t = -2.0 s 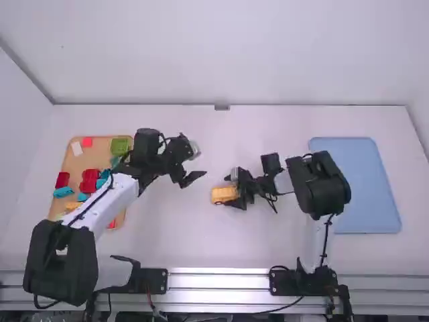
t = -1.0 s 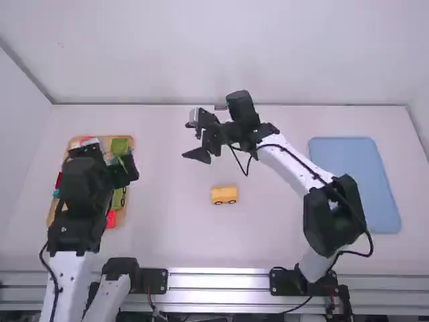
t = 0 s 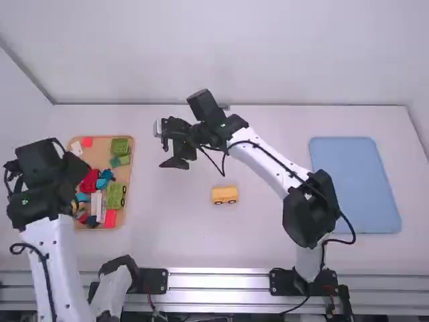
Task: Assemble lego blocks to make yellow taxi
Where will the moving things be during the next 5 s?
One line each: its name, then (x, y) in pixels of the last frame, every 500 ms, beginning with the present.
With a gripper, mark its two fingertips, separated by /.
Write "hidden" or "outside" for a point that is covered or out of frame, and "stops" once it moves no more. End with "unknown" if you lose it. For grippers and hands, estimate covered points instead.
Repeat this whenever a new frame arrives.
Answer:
small light blue block: (83, 197) (83, 197) (83, 197) (83, 197) (84, 198) (84, 201) (85, 203) (86, 203) stops
robot's left gripper: (45, 194)/(71, 166) (22, 216)/(38, 182) (47, 214)/(61, 186) (61, 213)/(67, 190) (75, 208)/(80, 194) (68, 217)/(73, 201) (69, 214)/(78, 201) (75, 213)/(78, 208) (71, 211)/(76, 203) (77, 208)/(80, 204) (81, 164)/(85, 161)
robot's right gripper: (161, 164)/(159, 135) (162, 164)/(159, 134) (162, 164)/(159, 134) (162, 163)/(160, 133) (162, 163)/(160, 133) (163, 163)/(161, 133) (163, 162)/(161, 132) (163, 162)/(161, 132) (164, 164)/(162, 134) (164, 161)/(163, 132) (174, 143)/(179, 118)

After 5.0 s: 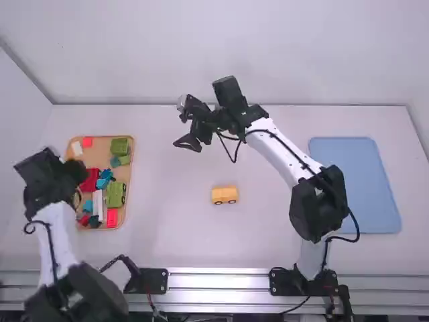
yellow roof block: hidden (162, 151) (185, 131) (198, 133) (206, 138) (213, 145) (220, 152) (220, 152) (221, 152) (195, 160) (196, 176)
robot's left gripper: (81, 164)/(85, 161) (164, 152)/(169, 153) (182, 134)/(187, 136) (199, 134)/(204, 136) (196, 132)/(204, 135) (196, 133)/(219, 146) (220, 146)/(224, 171) (222, 153)/(223, 164) (221, 154)/(222, 160) (190, 167)/(196, 171) (191, 186)/(193, 193)
robot's right gripper: (174, 143)/(179, 118) (183, 139)/(187, 116) (191, 137)/(195, 123) (195, 132)/(201, 123) (194, 130)/(196, 127) (217, 130)/(219, 125) (216, 152)/(216, 145) (217, 154)/(216, 146) (218, 160)/(216, 134) (231, 135)/(256, 115) (243, 155)/(268, 138)

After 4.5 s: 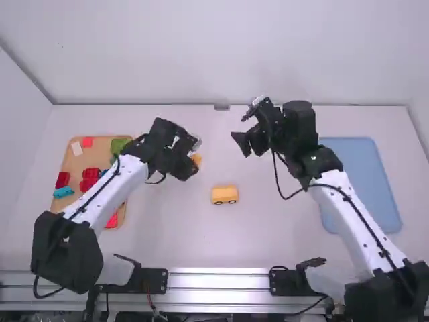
yellow roof block: (195, 160) (196, 176) (197, 192) (194, 197) (194, 197) (194, 197) (194, 197) (194, 197) (194, 197) (195, 196) (197, 195)
robot's left gripper: (190, 167)/(196, 171) (191, 186)/(193, 193) (193, 185)/(192, 206) (187, 180)/(188, 205) (183, 162)/(188, 186) (182, 169)/(188, 189) (187, 181)/(192, 206) (188, 190)/(192, 207) (191, 191)/(192, 204) (195, 193)/(196, 204) (194, 193)/(195, 200)
robot's right gripper: (231, 135)/(256, 115) (243, 155)/(268, 138) (245, 156)/(267, 139) (245, 156)/(266, 139) (242, 173)/(259, 150) (237, 193)/(240, 165) (232, 207)/(230, 179) (227, 205)/(225, 177) stops

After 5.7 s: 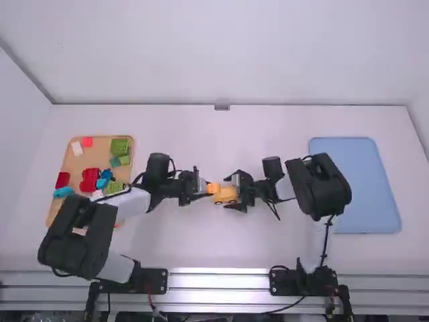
yellow taxi base with wheels: (225, 195) (225, 195) (225, 195) (225, 195) (226, 195) (226, 194) (230, 186) (289, 152) (343, 162) hidden hidden
yellow roof block: (212, 188) (216, 190) (220, 191) (224, 192) (226, 193) (225, 193) (230, 183) (288, 149) (343, 159) hidden hidden
robot's left gripper: (212, 185)/(212, 193) (220, 188)/(221, 196) (224, 189)/(224, 196) (227, 189)/(227, 196) (229, 189)/(230, 200) (219, 182)/(221, 196) (178, 155)/(190, 178) (169, 172)/(188, 177) (172, 159)/(195, 163) (173, 143)/(199, 149) (165, 130)/(194, 135)
robot's right gripper: (224, 205)/(224, 180) (222, 203)/(222, 187) (222, 202)/(222, 188) (223, 201)/(223, 188) (223, 201)/(224, 187) (221, 202)/(221, 188) (227, 194)/(228, 181) (279, 156)/(292, 148) (345, 165)/(362, 169) (330, 178)/(355, 186) (312, 147)/(345, 147)

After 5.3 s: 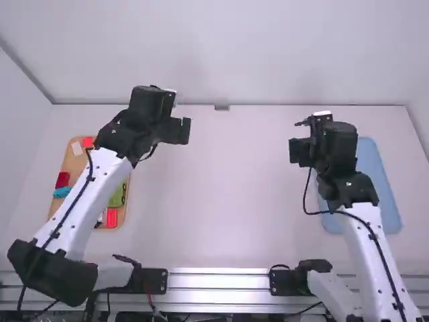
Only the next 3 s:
robot's left gripper: (158, 119)/(187, 125) (129, 117)/(153, 119) (118, 122)/(132, 122) (123, 147)/(125, 147) (129, 169)/(129, 169) (134, 180)/(134, 180) unknown
robot's right gripper: (295, 138)/(328, 134) (305, 141)/(330, 141) (311, 157)/(324, 157) (309, 178)/(311, 178) (307, 184)/(307, 184) (308, 184)/(308, 184) unknown

